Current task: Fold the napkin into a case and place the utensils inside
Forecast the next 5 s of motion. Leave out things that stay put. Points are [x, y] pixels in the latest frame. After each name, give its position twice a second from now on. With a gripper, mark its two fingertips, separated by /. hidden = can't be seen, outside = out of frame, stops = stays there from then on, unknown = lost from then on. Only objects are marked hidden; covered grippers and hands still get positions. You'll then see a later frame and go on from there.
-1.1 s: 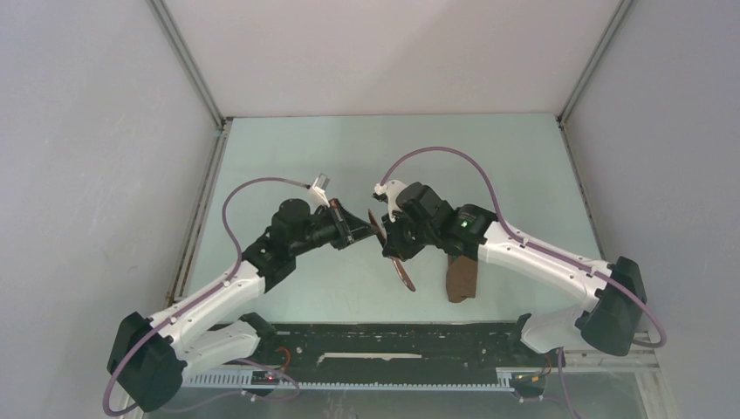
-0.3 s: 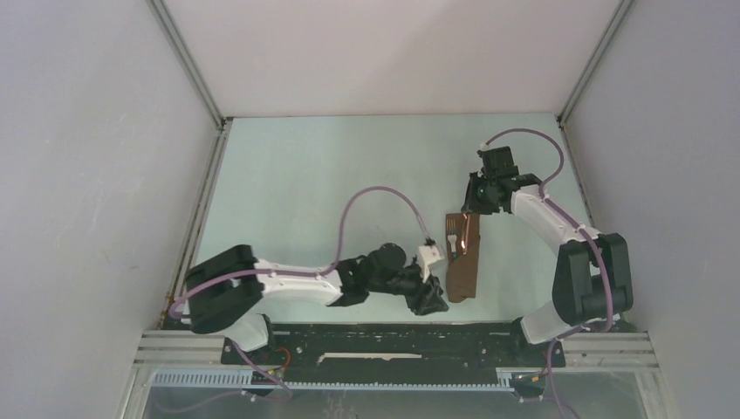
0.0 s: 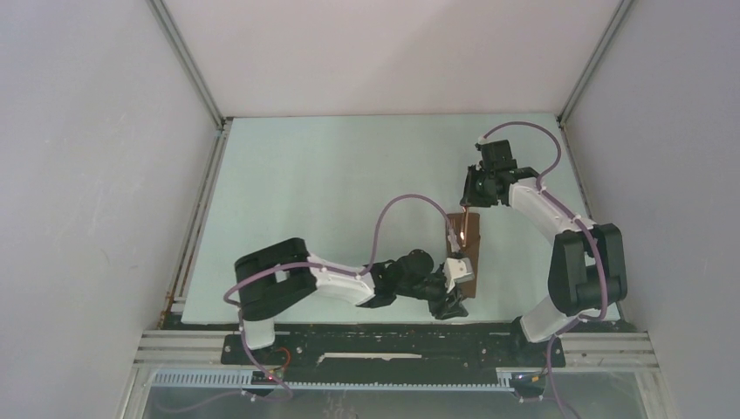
copper knife: [465, 223] [465, 228] [463, 235] [462, 243] [463, 245] [463, 248] [462, 252] stops
robot's right gripper: [468, 203]/[468, 203] [466, 209]/[466, 209] [464, 221]/[464, 221] [463, 233]/[463, 233] [466, 233]/[466, 233] [464, 239]/[464, 239] [464, 242]/[464, 242] [466, 244]/[466, 244] [466, 246]/[466, 246] [467, 248]/[467, 248] [464, 255]/[474, 257]

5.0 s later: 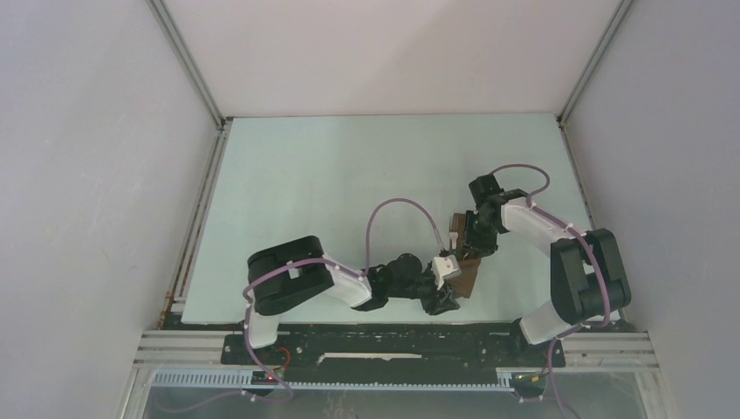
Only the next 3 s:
robot's left gripper: [455, 291]/[460, 304] [441, 296]/[445, 310] [436, 290]/[441, 305] [436, 290]/[441, 304] [436, 291]/[441, 305] [430, 276]/[437, 292] [284, 144]/[320, 157]
robot's right gripper: [464, 255]/[474, 257] [457, 240]/[467, 242] [455, 247]/[457, 247] [457, 245]/[457, 245] [462, 242]/[463, 242] [458, 228]/[474, 230] [537, 211]/[571, 199]

